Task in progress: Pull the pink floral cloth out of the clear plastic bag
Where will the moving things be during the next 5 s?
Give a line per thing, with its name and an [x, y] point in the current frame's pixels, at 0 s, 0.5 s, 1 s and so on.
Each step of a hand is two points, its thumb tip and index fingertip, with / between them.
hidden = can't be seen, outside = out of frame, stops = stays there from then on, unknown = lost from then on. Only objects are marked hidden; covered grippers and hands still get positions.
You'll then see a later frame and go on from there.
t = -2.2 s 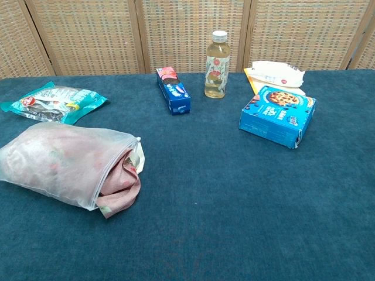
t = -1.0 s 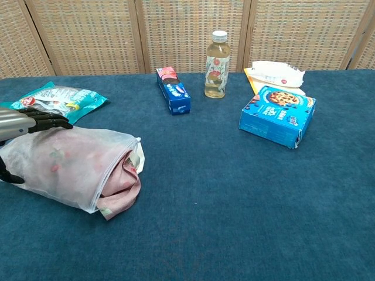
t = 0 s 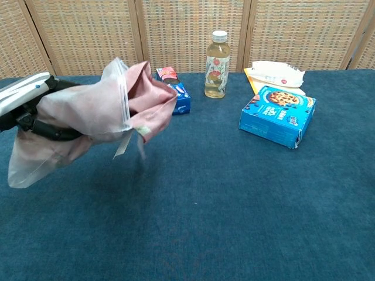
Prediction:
clear plastic bag: [73, 122] [145, 97] [184, 90] [197, 88] [203, 90] [208, 88] [213, 84] [208, 84] [188, 102] [175, 137] [185, 158]
pink floral cloth: [95, 114] [170, 86] [210, 78] [219, 76] [223, 79] [227, 76] [231, 73] [226, 75] [206, 96] [193, 136] [204, 159]
left robot hand: [80, 135]/[94, 94] [146, 115]/[155, 68] [181, 108]/[190, 61] [195, 105]/[200, 59] [200, 109]/[204, 63] [205, 106]/[208, 60] [211, 101]/[212, 56] [205, 103]/[207, 57] [183, 118]/[187, 73] [157, 150]/[154, 111] [131, 163]/[131, 110]
right robot hand: outside outside [339, 52]/[292, 17] [295, 67]/[264, 23] [264, 62]/[244, 20] [255, 68]/[239, 23] [250, 77]/[237, 27] [253, 68]/[239, 31] [241, 89]/[233, 58] [236, 131]/[232, 109] [245, 155]/[239, 134]

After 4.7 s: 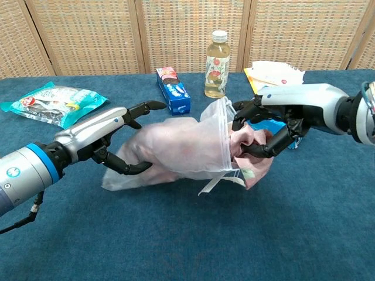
clear plastic bag: [178, 151] [190, 163] [190, 163] [191, 163] [193, 163] [194, 164] [195, 164] [197, 163] [192, 157] [142, 129] [59, 102]
pink floral cloth: [198, 152] [207, 164] [208, 164] [208, 164] [210, 164] [212, 165] [213, 165] [212, 163] [211, 157] [230, 142] [259, 128]
left robot hand: [151, 164]/[140, 128] [118, 162]/[124, 98] [88, 177]/[106, 136] [81, 181]/[103, 151] [106, 155]/[124, 131] [131, 156]/[152, 133] [140, 155]/[162, 136] [144, 150]/[159, 135] [137, 147]/[150, 130] [82, 118]/[101, 100] [30, 91]/[55, 71]
right robot hand: [241, 148]/[235, 129] [247, 159]/[241, 138] [248, 159]/[242, 138] [249, 159]/[243, 138] [252, 160]/[246, 139] [254, 163]/[248, 141] [255, 164]/[248, 142] [254, 162]/[248, 140] [253, 156]/[250, 134] [270, 131]/[265, 114] [297, 101]/[290, 88]

